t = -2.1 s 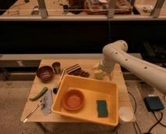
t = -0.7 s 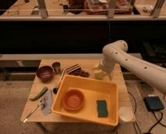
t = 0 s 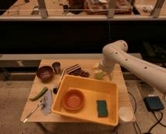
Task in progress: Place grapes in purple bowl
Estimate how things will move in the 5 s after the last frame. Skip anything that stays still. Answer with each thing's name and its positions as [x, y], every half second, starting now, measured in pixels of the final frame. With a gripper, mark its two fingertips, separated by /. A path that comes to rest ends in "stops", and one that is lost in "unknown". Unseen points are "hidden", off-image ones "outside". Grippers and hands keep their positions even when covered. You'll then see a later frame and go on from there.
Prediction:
robot's right gripper: [108, 78]/[92, 70] [107, 76]/[92, 67] [103, 72]/[89, 63] [98, 72]/[84, 63] [92, 75]/[79, 66] [91, 77]/[78, 68] [89, 80]/[77, 71] [89, 79]/[77, 70] [89, 79]/[78, 70] [91, 79]/[80, 69] [90, 79]/[80, 69]

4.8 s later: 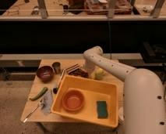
bunch of dark red grapes: [80, 74] [79, 74] [79, 74] [81, 75] [83, 72] [80, 67] [71, 64] [62, 64] [51, 67] [45, 70] [44, 70]
robot's right gripper: [90, 79]/[80, 69] [89, 80]/[78, 70] [86, 78]/[81, 73] [84, 76]/[83, 75] [84, 72]/[83, 71] [81, 65]/[80, 64] [72, 62]/[71, 61] [63, 62]/[62, 61] [51, 67]/[50, 66] [43, 70]/[42, 70] [44, 69]/[42, 68]

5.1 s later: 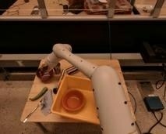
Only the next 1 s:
robot's right gripper: [44, 69]/[42, 68] [48, 71]/[38, 64] [50, 71]/[36, 62]

